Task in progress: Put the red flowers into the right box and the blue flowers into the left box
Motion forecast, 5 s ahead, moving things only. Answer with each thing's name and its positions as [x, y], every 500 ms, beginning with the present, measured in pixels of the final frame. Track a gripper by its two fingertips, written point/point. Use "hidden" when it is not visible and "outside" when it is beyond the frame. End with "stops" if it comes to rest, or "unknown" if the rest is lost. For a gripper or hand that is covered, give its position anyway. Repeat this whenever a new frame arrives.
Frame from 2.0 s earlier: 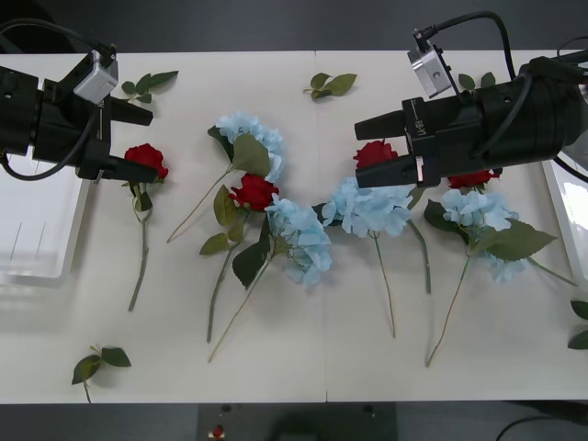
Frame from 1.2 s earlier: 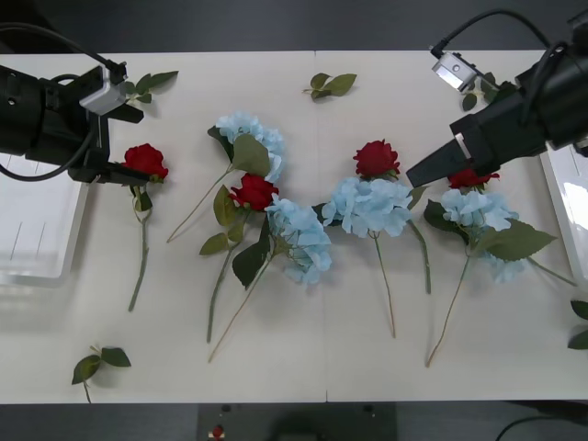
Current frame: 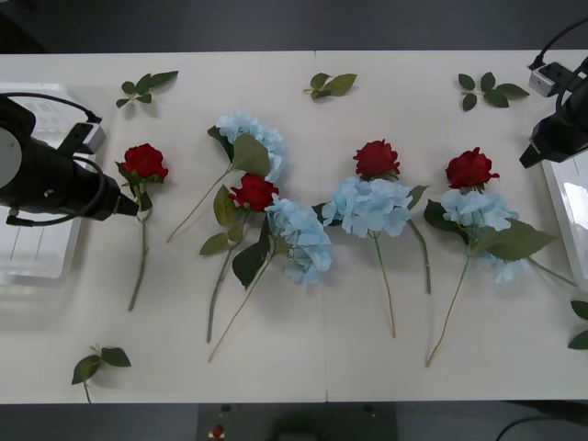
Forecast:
red rose: [143, 197] [143, 197] [143, 197] [143, 197] [143, 197] [142, 194] [136, 181] [129, 168] [146, 141] [170, 112] [237, 100]
red rose: [489, 200] [489, 200] [489, 200] [489, 201] [489, 202] [497, 193] [537, 142] [577, 91] hidden hidden hidden
robot's left gripper: [134, 210]/[87, 203] [144, 221]/[95, 221] [162, 209]/[114, 214] [169, 212]/[123, 214] [169, 215]/[123, 218] [173, 212]/[130, 215] [153, 214]/[149, 214] [137, 189]/[137, 189] [126, 145]/[126, 145] [181, 146]/[180, 145] [246, 142]/[246, 142]
robot's right gripper: [527, 161]/[577, 138] [503, 183]/[545, 154] [485, 193]/[525, 167] [489, 202]/[526, 175] [474, 209]/[507, 187] [484, 201]/[489, 198] [484, 200]/[484, 199] outside outside outside outside

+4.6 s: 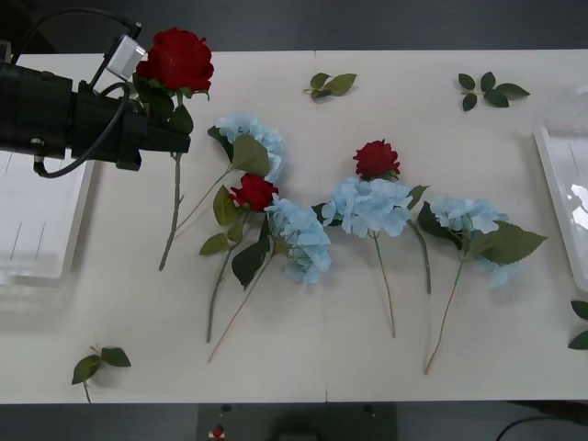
red rose: [175, 106] [253, 98] [319, 90] [337, 81] [344, 77] stops
robot's left gripper: [189, 142]/[188, 142] [269, 142]/[268, 142] [338, 133]/[338, 132] [356, 123]/[356, 123] stops
robot's right gripper: outside outside outside [573, 160]/outside [506, 160]/[532, 154] [475, 189]/[473, 178] [449, 219]/[430, 206] [368, 222]/[356, 208] [306, 185]/[303, 171] [284, 194]/[286, 181] [282, 197]/[283, 183]

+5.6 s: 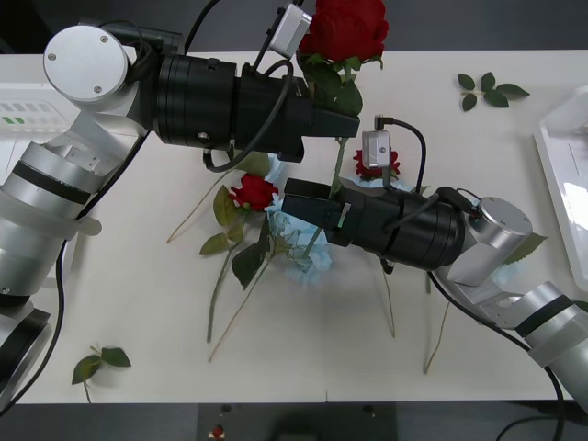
red rose: [344, 77] [344, 77] [343, 78] [342, 78] [345, 77] [380, 73] [419, 72] hidden hidden hidden hidden
robot's left gripper: [356, 124]/[356, 123] [356, 124]/[356, 123] [356, 124]/[356, 123] [357, 125]/[356, 122] [365, 138]/[349, 111] [365, 139]/[348, 112] [309, 135]/[292, 108] [241, 132]/[215, 111] [192, 145]/[154, 128] [193, 161]/[153, 134] [222, 164]/[183, 141]
robot's right gripper: [282, 197]/[284, 183] [289, 197]/[291, 184] [290, 190]/[290, 188] [290, 189]/[290, 189] [291, 187]/[291, 187] [326, 182]/[326, 181] [429, 164]/[429, 164] [527, 166]/[528, 166] outside outside outside

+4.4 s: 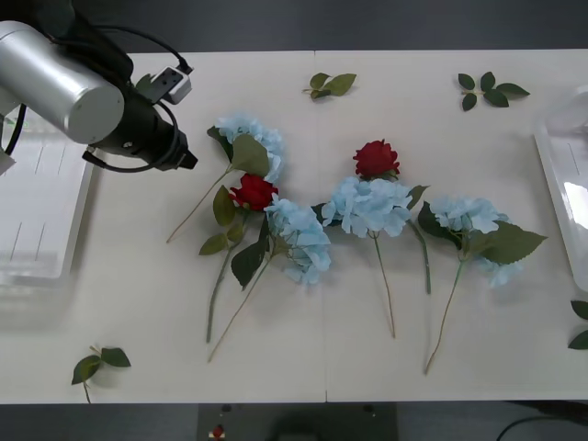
blue hydrangea: [242, 156] [242, 156] [242, 156] [242, 156] [242, 156] [242, 156] [242, 154] [241, 132] [185, 59] [64, 56] [9, 74]
robot's left gripper: [191, 161]/[150, 135] [218, 163]/[178, 141] [226, 179]/[190, 152] [221, 187]/[185, 162] [227, 195]/[191, 172] [229, 202]/[193, 179] [220, 196]/[209, 189] [222, 170]/[222, 170] [178, 109]/[177, 108] [43, 128]/[43, 128] outside
robot's right gripper: outside outside outside outside [586, 187]/outside [531, 158]/[557, 178] [494, 172]/[523, 196] [472, 230]/[505, 248] [462, 255]/[496, 269] [461, 269]/[498, 278] [438, 271]/[473, 280]

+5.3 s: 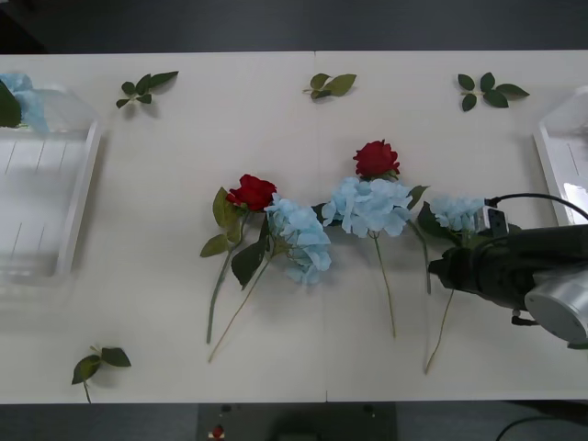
blue hydrangea: [9, 107] [15, 133] [26, 162] stops
blue hydrangea: [477, 245] [473, 243] [464, 235] [454, 179] [444, 124] [418, 78] [367, 50] [330, 32] [314, 30] stops
robot's left gripper: outside outside [2, 191]/outside [46, 171]/outside [102, 176]/[58, 159] [173, 172]/[143, 150] [179, 167]/[171, 144] [222, 180]/[218, 153] [260, 195]/[255, 167] [273, 179]/[271, 172] [272, 175]/[272, 175]
robot's right gripper: [433, 268]/[465, 275] [444, 271]/[450, 272] [447, 266]/[448, 266] [470, 220]/[470, 220] [440, 159]/[440, 160] [389, 117]/[389, 117] [321, 87]/[321, 87] [291, 62]/[292, 62] [277, 60]/[277, 60] stops

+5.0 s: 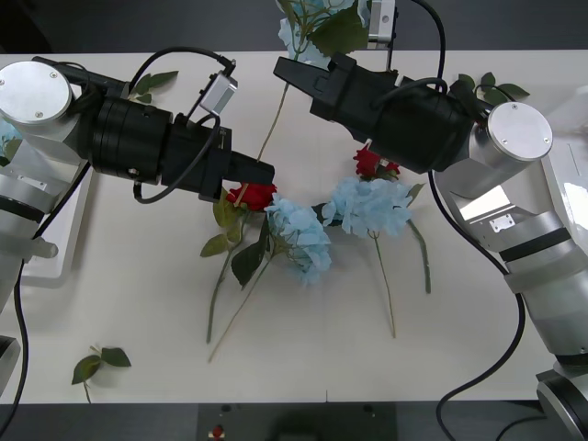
blue hydrangea: [312, 30] [315, 30] [259, 20] [211, 14] [141, 29] [75, 46] [22, 62] [5, 96] [43, 143] [49, 155] [49, 155]
blue hydrangea: [368, 221] [368, 221] [368, 221] [368, 221] [368, 221] [368, 221] [368, 221] [367, 222] [359, 223] [355, 223] [352, 221]
robot's left gripper: [272, 175]/[272, 175] [272, 174]/[272, 173] [219, 145]/[219, 145] [182, 125]/[182, 125] [111, 135]/[111, 135] [38, 149]/[37, 149] outside outside outside [34, 203]/outside [115, 206]/[66, 192]
robot's right gripper: [276, 61]/[277, 61] [269, 53]/[283, 65] [269, 50]/[286, 62] [346, 153]/[362, 146] [432, 199]/[463, 178] [470, 192]/[508, 163] [430, 180]/[468, 157] [409, 186]/[447, 164] [391, 201]/[427, 176] [386, 204]/[419, 179] [380, 204]/[407, 184]

